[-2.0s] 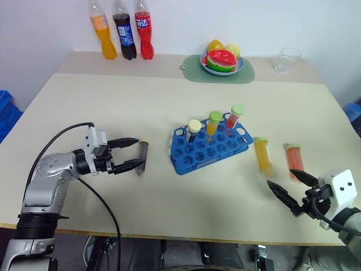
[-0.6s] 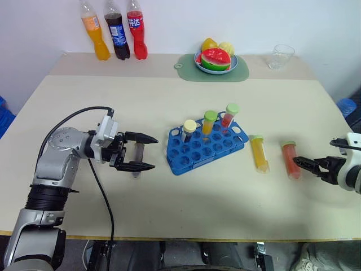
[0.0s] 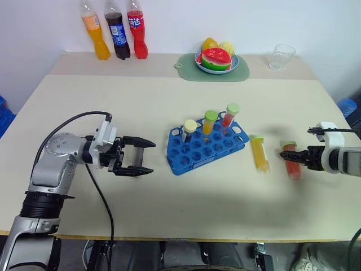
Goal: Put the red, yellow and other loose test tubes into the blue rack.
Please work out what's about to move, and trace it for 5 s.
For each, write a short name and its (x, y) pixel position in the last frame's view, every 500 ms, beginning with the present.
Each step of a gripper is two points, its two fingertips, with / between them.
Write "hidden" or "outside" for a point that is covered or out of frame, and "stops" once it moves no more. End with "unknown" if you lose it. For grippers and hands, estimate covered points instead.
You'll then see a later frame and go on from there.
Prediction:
red test tube with green cap: (292, 161) (289, 150) (267, 123) (247, 121) (242, 122) (241, 126) (242, 132) stops
yellow test tube with green cap: (260, 154) (260, 154) (260, 154) (260, 154) hidden hidden (260, 154) (260, 154) (260, 154) (270, 156) (256, 165)
left gripper: (156, 145)/(154, 171) (156, 145)/(154, 170) (155, 143)/(153, 168) (156, 140)/(154, 164) (155, 140)/(155, 164) (155, 141)/(155, 164) (156, 141)/(155, 164) (160, 142)/(160, 166) (160, 149)/(157, 173) stops
right gripper: (279, 154)/(284, 156) (277, 146)/(285, 142) (256, 117)/(270, 111) (239, 115)/(253, 111) (235, 114)/(249, 111) (233, 118)/(251, 114) (232, 126)/(259, 115) (258, 145)/(281, 137) (252, 151)/(258, 154) (257, 151)/(263, 148) (244, 163)/(254, 153)

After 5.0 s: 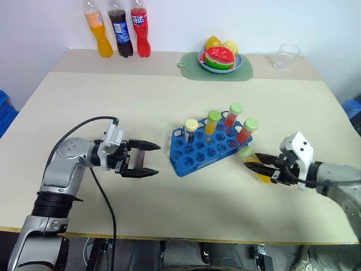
yellow test tube with green cap: (256, 165) (231, 124) (218, 130) (221, 134) (223, 141) (222, 140) (222, 140) (223, 140) (225, 141) stops
dark brown test tube with cream cap: (138, 158) (138, 158) (138, 158) (138, 158) (138, 158) (138, 158) (138, 158) (139, 158) (141, 158) (143, 157) (150, 154)
left gripper: (161, 148)/(159, 172) (162, 141)/(161, 164) (161, 139)/(161, 163) (160, 139)/(161, 161) (160, 138)/(160, 160) (143, 120)/(153, 131) (138, 116)/(148, 119) (143, 131)/(148, 133) (145, 138)/(149, 137) (147, 145)/(150, 142) (155, 147)/(159, 143)
right gripper: (244, 163)/(254, 153) (221, 117)/(235, 111) (208, 123)/(222, 119) (212, 128)/(227, 124) (204, 137)/(231, 127) (229, 154)/(246, 137) (237, 157)/(250, 138) (231, 157)/(244, 136) (226, 160)/(238, 137) (220, 163)/(231, 138) (214, 153)/(225, 129)

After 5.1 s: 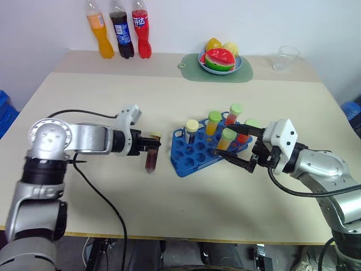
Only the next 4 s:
dark brown test tube with cream cap: (152, 153) (176, 125) (196, 135) (202, 139) (206, 142) (208, 145) (208, 150) (207, 150) (204, 149)
left gripper: (158, 146)/(161, 143) (179, 113)/(184, 120) (201, 124)/(204, 134) (208, 128)/(211, 139) (211, 132)/(214, 142) (213, 137)/(215, 147) (213, 144)/(215, 153) (212, 143)/(214, 153) (204, 139)/(207, 157)
right gripper: (213, 149)/(225, 125) (227, 164)/(244, 146) (244, 204)/(266, 187) (243, 193)/(265, 175) (239, 170)/(260, 152) (239, 156)/(259, 139) (244, 163)/(262, 146) (244, 177)/(259, 158) (238, 180)/(251, 158)

